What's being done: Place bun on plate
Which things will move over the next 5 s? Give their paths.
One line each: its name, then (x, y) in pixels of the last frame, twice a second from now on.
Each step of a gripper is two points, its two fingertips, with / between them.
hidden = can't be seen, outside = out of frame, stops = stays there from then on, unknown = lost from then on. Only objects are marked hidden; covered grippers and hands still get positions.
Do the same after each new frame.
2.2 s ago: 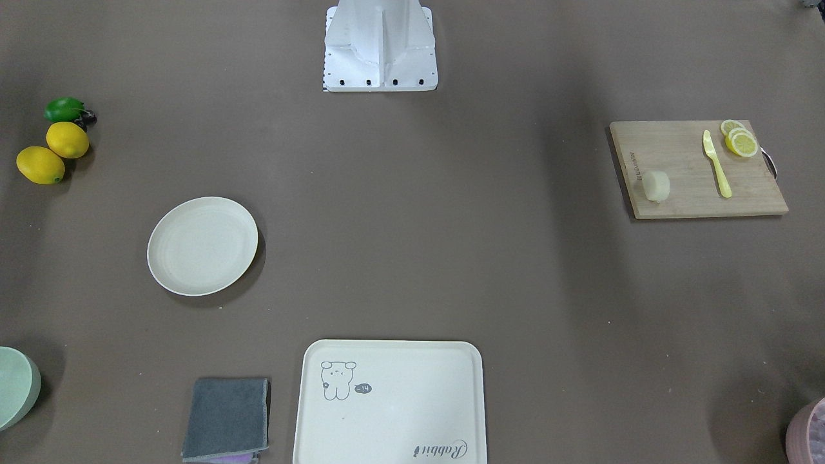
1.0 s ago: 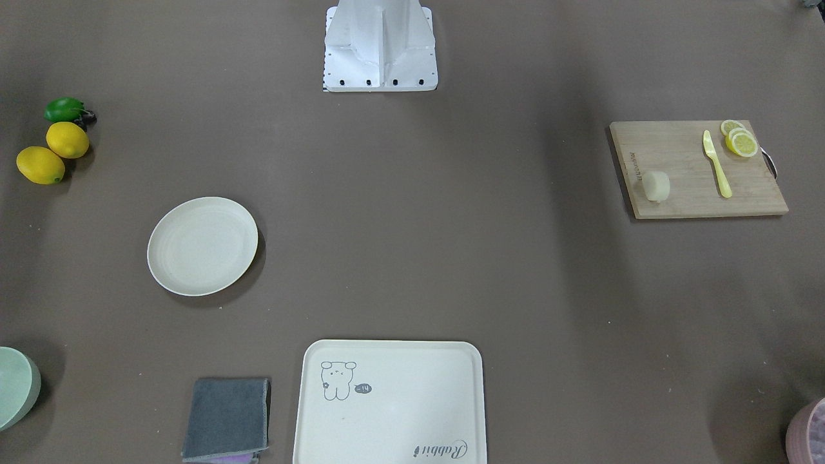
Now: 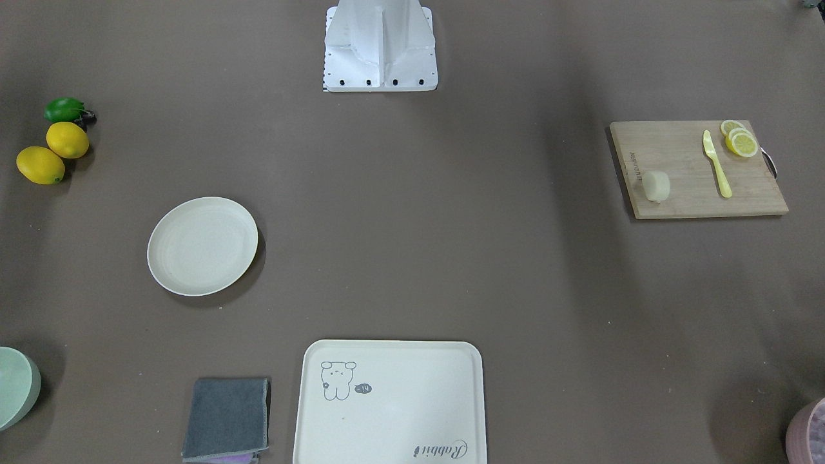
robot's right gripper: outside outside outside outside outside outside outside outside (99, 223)/(48, 229) (171, 233)/(125, 237) (185, 232)/(140, 235)

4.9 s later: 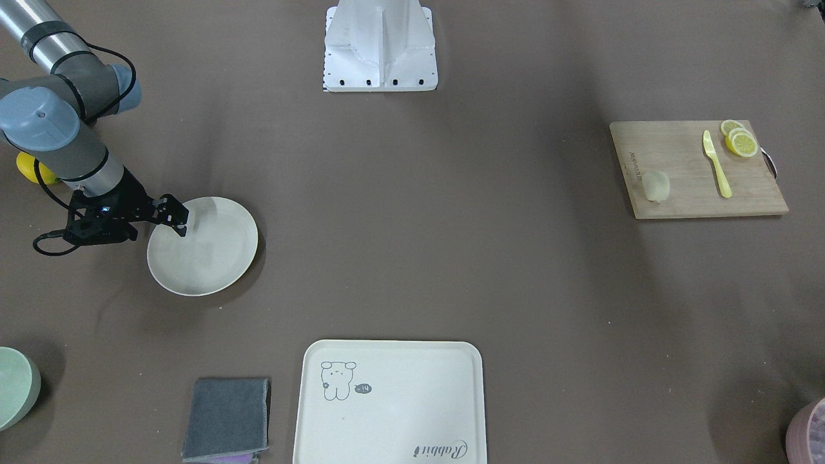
round white plate: (202, 246) (211, 244) (222, 242) (249, 237) (330, 224) (377, 205) (392, 197) (394, 199) stops
robot's left gripper: outside outside outside outside outside (815, 179)/(778, 175) (752, 183)/(716, 181) (730, 184)/(694, 181) (713, 182)/(677, 179) (693, 181)/(656, 178) (680, 174)/(642, 170)
robot's right gripper: (184, 231)/(139, 235) (181, 236)/(158, 238) (172, 242)/(168, 242) (200, 232)/(198, 232) (280, 220)/(278, 220) (330, 200)/(328, 200) (349, 191)/(347, 191) (349, 196)/(347, 196) (354, 201)/(337, 200) (344, 207)/(303, 204) (316, 206)/(272, 201)

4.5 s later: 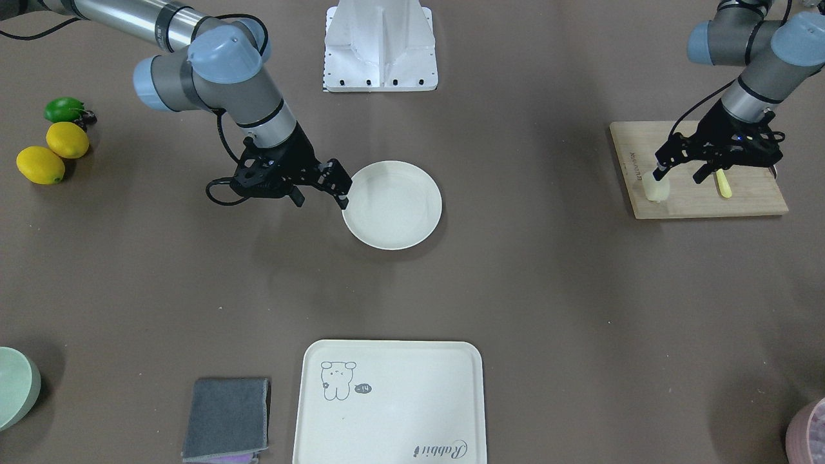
pale steamed bun: (655, 186) (655, 186) (655, 186) (656, 186) (661, 188) (647, 191) (600, 195) (553, 200) (497, 198) (435, 192) (411, 189)
robot's left gripper: (693, 181)/(656, 178) (680, 174)/(642, 170) (665, 183)/(633, 179) (663, 187)/(636, 184) (659, 188)/(653, 187) (661, 187)/(656, 187) (631, 194)/(627, 194) (574, 202)/(566, 202) (477, 189)/(468, 189) (429, 189)/(420, 189) (410, 183)/(395, 183)
robot's right gripper: (344, 207)/(303, 204) (316, 206)/(272, 201) (301, 211)/(257, 205) (297, 214)/(251, 208) (297, 214)/(251, 209) (266, 224)/(218, 216) (136, 234)/(78, 228) outside outside outside outside

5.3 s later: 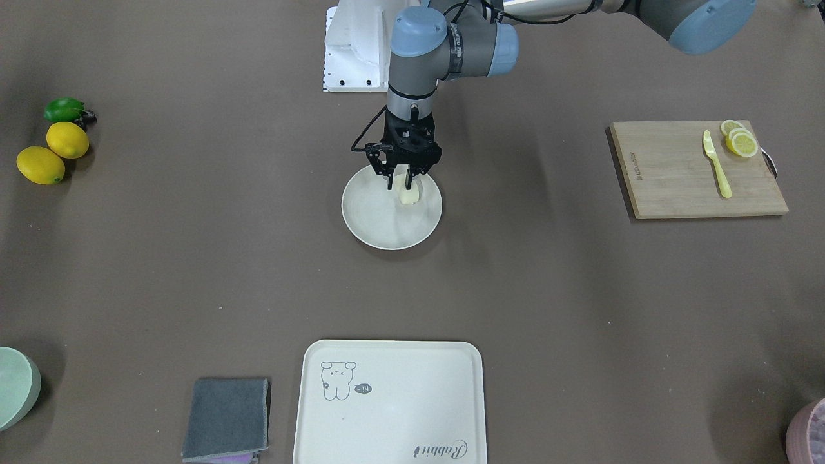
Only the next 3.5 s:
robot's left gripper: (408, 186)/(391, 186) (400, 186)/(383, 186) (413, 195)/(392, 194) (559, 217)/(503, 213) (798, 219)/(735, 208) outside outside outside

